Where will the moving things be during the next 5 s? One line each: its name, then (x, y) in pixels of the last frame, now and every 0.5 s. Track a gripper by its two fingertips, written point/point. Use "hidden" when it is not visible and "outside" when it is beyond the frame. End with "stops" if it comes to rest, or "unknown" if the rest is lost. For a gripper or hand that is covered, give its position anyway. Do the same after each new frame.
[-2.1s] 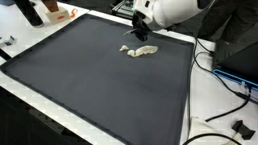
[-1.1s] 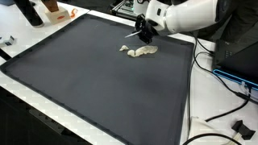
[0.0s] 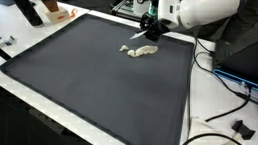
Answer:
white card with black markers: (138, 35) (145, 35) (153, 33) (160, 30) (165, 25) (168, 16) (168, 15) (167, 26) (163, 34) (160, 41) (157, 45)
gripper: (137, 33)/(138, 34) (142, 34)/(143, 35) (149, 33)/(150, 34) (155, 31)/(156, 32) (161, 27)/(161, 27) (164, 21)/(164, 21) (164, 18)/(165, 19) (165, 29)/(165, 29) (160, 37)/(160, 37) (157, 44)/(157, 44) (153, 48)/(154, 48)

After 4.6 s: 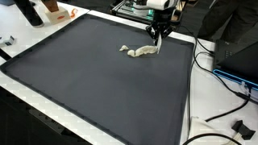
white card with black markers: (159, 42) (156, 45) (154, 47) (154, 46) (153, 44) (154, 45) (156, 50) (158, 54) (159, 55) (157, 51) (153, 46)
gripper: (156, 45)/(157, 45) (152, 48)/(153, 48) (152, 50)/(152, 50) (151, 49)/(152, 49) (151, 46)/(151, 46) (151, 48)/(151, 47) (152, 52)/(153, 52) (155, 57)/(155, 57) (155, 58)/(156, 58) (153, 53)/(154, 53) (150, 48)/(150, 48)

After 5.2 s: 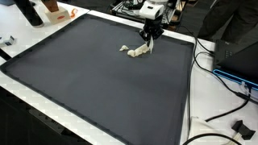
white card with black markers: (151, 43) (148, 40) (149, 41) (152, 45) (157, 50) (157, 50) (154, 48) (151, 45) (148, 41) (146, 36) (151, 29)
gripper: (148, 46)/(149, 46) (146, 42)/(146, 42) (145, 44)/(146, 44) (148, 48)/(148, 48) (154, 53)/(154, 53) (156, 55)/(156, 54) (154, 53)/(155, 53) (148, 48)/(148, 48) (143, 43)/(144, 43) (144, 38)/(145, 37) (149, 31)/(149, 31)

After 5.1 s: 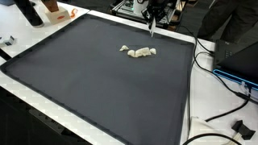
white card with black markers: (152, 27) (156, 19) (158, 16) (154, 16) (147, 17) (142, 23) (138, 27) (135, 32) (134, 35) (134, 36) (132, 36)
gripper: (150, 29)/(150, 29) (154, 22)/(154, 22) (156, 19)/(157, 20) (153, 20)/(153, 20) (145, 20)/(146, 21) (141, 26)/(141, 27) (137, 29)/(137, 30) (135, 33)/(135, 34) (134, 36)/(134, 37) (133, 37)/(134, 37) (131, 37)/(132, 37)

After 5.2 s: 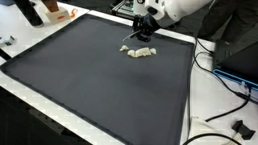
white card with black markers: (131, 35) (135, 32) (138, 29) (142, 27) (148, 25) (154, 24) (155, 24) (153, 25) (148, 27) (144, 27) (141, 30)
gripper: (131, 36)/(131, 37) (130, 33)/(130, 34) (134, 30)/(134, 31) (140, 30)/(141, 31) (146, 29)/(147, 29) (152, 28)/(152, 29) (155, 28)/(156, 28) (154, 29)/(154, 29) (149, 30)/(149, 30) (145, 31)/(145, 31) (143, 34)/(143, 34)

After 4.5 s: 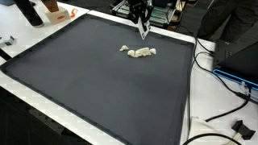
white card with black markers: (144, 27) (142, 30) (142, 34) (142, 37) (143, 38) (145, 37) (151, 36) (157, 31) (158, 24) (158, 16) (157, 8)
gripper: (145, 31)/(145, 31) (143, 34)/(143, 34) (143, 38)/(143, 38) (143, 40)/(143, 40) (144, 41)/(144, 41) (146, 41)/(147, 41) (151, 40)/(152, 39) (158, 34)/(158, 34) (156, 28)/(157, 28) (157, 16)/(157, 16) (156, 6)/(157, 6)

